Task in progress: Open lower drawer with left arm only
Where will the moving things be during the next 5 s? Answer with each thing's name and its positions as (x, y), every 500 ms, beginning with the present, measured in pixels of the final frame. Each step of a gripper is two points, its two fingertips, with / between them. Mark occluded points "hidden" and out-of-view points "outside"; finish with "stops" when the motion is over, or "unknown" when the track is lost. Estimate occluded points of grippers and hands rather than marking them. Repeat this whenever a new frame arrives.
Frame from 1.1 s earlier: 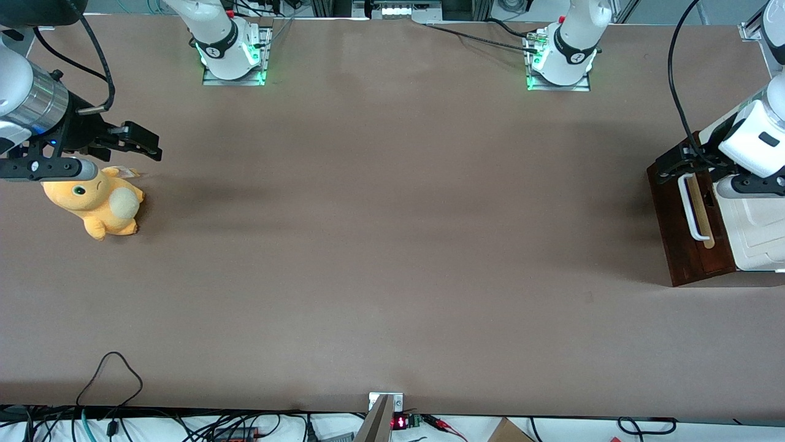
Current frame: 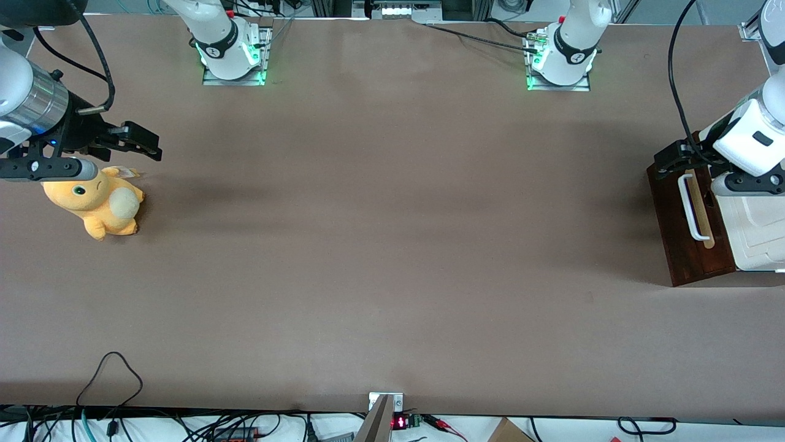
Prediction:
gripper: (658, 174)/(709, 174) (658, 173)/(710, 174) (667, 175)/(720, 176) (663, 179)/(719, 174) (652, 185)/(697, 178) (651, 198)/(685, 193) (671, 211)/(704, 205) (671, 205)/(700, 198) (675, 205)/(700, 199) (683, 204)/(700, 200) (686, 203)/(703, 199)

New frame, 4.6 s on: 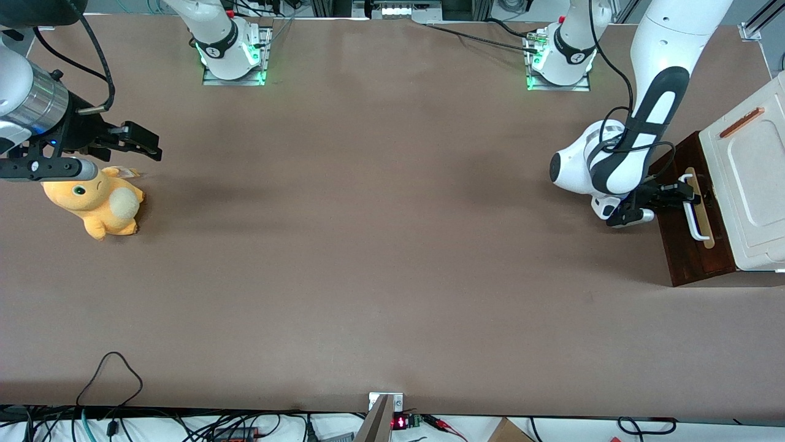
wooden drawer with white handle: (734, 206) (728, 207) (723, 207) (718, 207) (686, 209) (679, 210) stops
gripper: (683, 204)/(700, 200) (688, 203)/(702, 200) (693, 202)/(699, 200) (678, 205)/(683, 204) (643, 208)/(649, 207) (630, 211)/(645, 207) (615, 209)/(650, 202) (604, 199)/(652, 190) (645, 179)/(694, 175) (653, 171)/(703, 169) (653, 171)/(703, 169)

